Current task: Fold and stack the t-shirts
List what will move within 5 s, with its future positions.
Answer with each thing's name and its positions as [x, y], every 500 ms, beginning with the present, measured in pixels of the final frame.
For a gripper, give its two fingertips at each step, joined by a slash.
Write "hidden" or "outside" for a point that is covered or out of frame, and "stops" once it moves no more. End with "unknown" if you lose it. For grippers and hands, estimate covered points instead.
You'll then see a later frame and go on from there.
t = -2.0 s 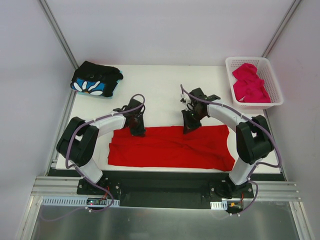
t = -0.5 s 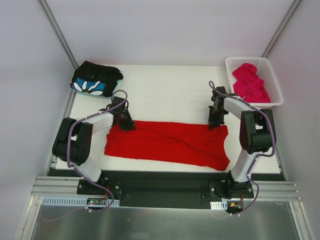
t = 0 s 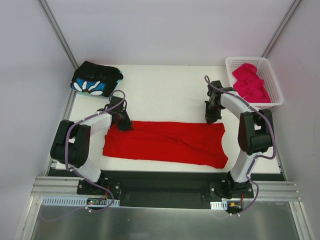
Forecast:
robot's left gripper: [133, 128]/[133, 128] [131, 126]/[131, 126] [124, 128]/[124, 127] [123, 124]/[123, 124] [125, 125]/[125, 125] stops
robot's right gripper: [208, 124]/[208, 124] [204, 131]/[204, 131] [205, 134]/[206, 134] [206, 136]/[207, 136] [204, 138]/[206, 138] [204, 142]/[209, 143] [207, 135]/[212, 136] [206, 140]/[207, 141] [199, 144]/[199, 144] [194, 163]/[195, 163] [188, 165]/[194, 163]

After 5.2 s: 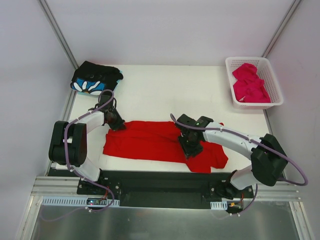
red t-shirt: [168, 143] [168, 143] [168, 143] [168, 143] [168, 143] [170, 142] [175, 141] stops
robot's left gripper: [125, 127]/[126, 127] [125, 127]/[126, 127] [125, 127]/[126, 127] [125, 127]/[126, 127] [125, 128]/[125, 127] [125, 128]/[125, 128] [125, 128]/[125, 128] [124, 126]/[124, 126] [123, 132]/[123, 132] [123, 131]/[123, 131] [126, 120]/[127, 120]
robot's right gripper: [187, 158]/[193, 156] [204, 132]/[208, 133] [221, 127]/[225, 129] [218, 128]/[222, 130] [217, 129]/[219, 130] [221, 124]/[221, 124] [227, 124]/[227, 124] [212, 111]/[218, 113] [192, 124]/[195, 125] [199, 131]/[201, 131] [201, 132]/[201, 132]

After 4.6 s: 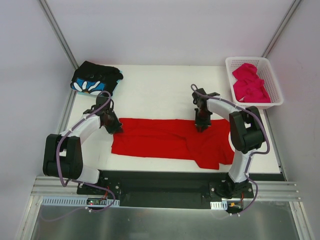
robot's left gripper: [123, 131]/[123, 131] [128, 115]/[128, 115] [127, 131]/[127, 131] [123, 133]/[123, 133] [124, 132]/[125, 132] [111, 136]/[112, 136] [113, 133]/[114, 133] [118, 135]/[119, 134] [116, 137]/[120, 135] [117, 136]/[117, 136] [114, 133]/[114, 133]

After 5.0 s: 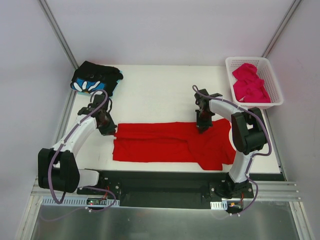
robot's left gripper: [113, 133]/[114, 133] [116, 144]/[116, 144] [114, 142]/[115, 142] [110, 142]/[110, 142] [115, 134]/[116, 133] [150, 132]/[151, 132] [129, 138]/[130, 137] [120, 134]/[121, 133] [120, 129]/[121, 128] [123, 126]/[124, 126] [137, 139]/[138, 139]
robot's right gripper: [201, 132]/[201, 132] [201, 133]/[201, 133] [201, 133]/[201, 133] [201, 133]/[201, 133] [201, 133]/[201, 133] [201, 132]/[201, 132] [202, 133]/[202, 133] [202, 134]/[202, 134] [203, 132]/[203, 132] [205, 136]/[211, 137] [206, 146]/[212, 147]

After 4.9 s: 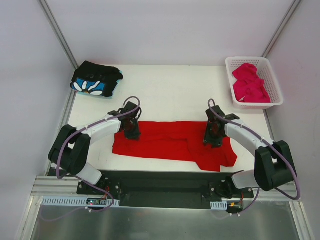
red t-shirt: [178, 143] [178, 143] [177, 144] [177, 139] [175, 136] stops
robot's left gripper: [137, 138]/[138, 138] [135, 141]/[136, 141] [131, 146]/[132, 146] [130, 158]/[131, 158] [140, 155]/[141, 155] [143, 151]/[144, 151] [140, 154]/[141, 154] stops
robot's right gripper: [206, 145]/[211, 147] [208, 152]/[213, 153] [211, 151]/[214, 152] [202, 131]/[204, 131] [199, 126]/[201, 127] [205, 146]/[211, 147] [202, 144]/[211, 146] [199, 144]/[206, 145] [194, 138]/[201, 139] [188, 144]/[193, 144] [193, 138]/[201, 138]

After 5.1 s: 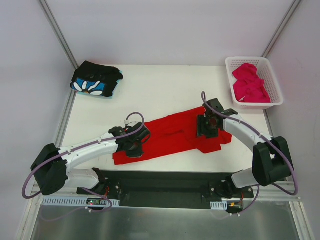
red t-shirt: [175, 136] [175, 136] [175, 136] [175, 136] [175, 135] [175, 135] [172, 135] [169, 131] [165, 127] [162, 125] [162, 125]
robot's left gripper: [138, 155]/[139, 155] [138, 155]/[139, 155] [138, 155]/[139, 155] [138, 155]/[139, 155] [135, 142]/[136, 142] [130, 139]/[130, 139] [129, 148]/[130, 148] [136, 170]/[137, 170] [143, 181]/[144, 181] [145, 180]/[147, 179] [139, 150]/[140, 150]
robot's right gripper: [197, 137]/[206, 137] [195, 141]/[203, 142] [185, 146]/[193, 146] [189, 148]/[197, 148] [196, 134]/[204, 136] [198, 136]/[206, 138] [198, 129]/[205, 132] [194, 115]/[199, 119] [185, 107]/[190, 110] [181, 98]/[185, 101] [177, 114]/[184, 114]

